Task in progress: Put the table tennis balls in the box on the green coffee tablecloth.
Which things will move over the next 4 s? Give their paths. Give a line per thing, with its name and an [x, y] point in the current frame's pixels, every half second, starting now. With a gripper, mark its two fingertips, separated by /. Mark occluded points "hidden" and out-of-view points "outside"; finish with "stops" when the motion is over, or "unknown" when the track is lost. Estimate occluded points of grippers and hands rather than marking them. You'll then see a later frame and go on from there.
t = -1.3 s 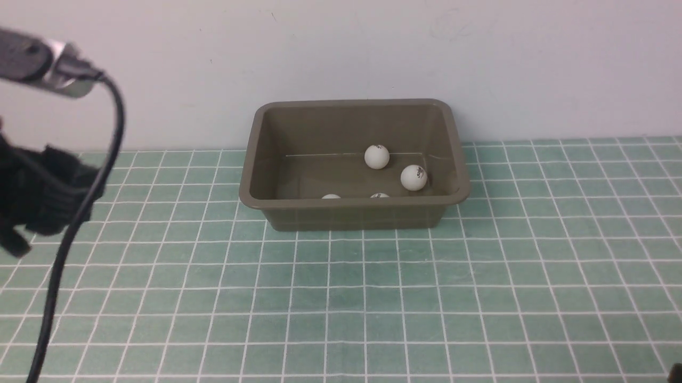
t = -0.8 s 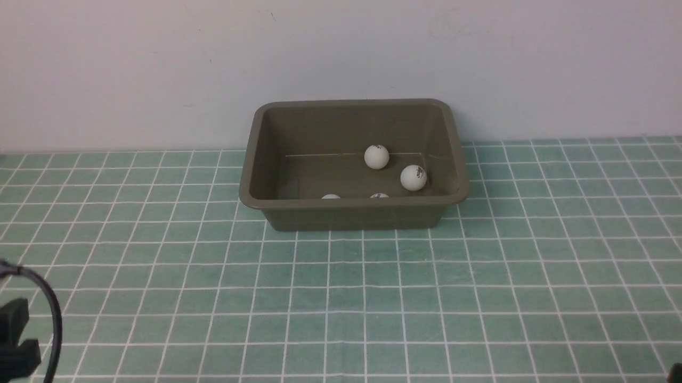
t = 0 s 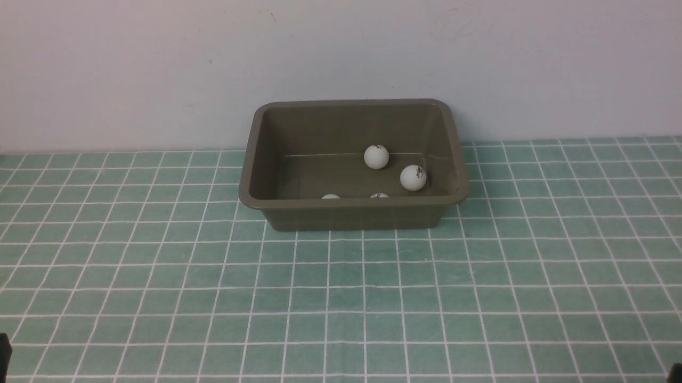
robot's left gripper: outside/[26, 373] outside outside outside stops

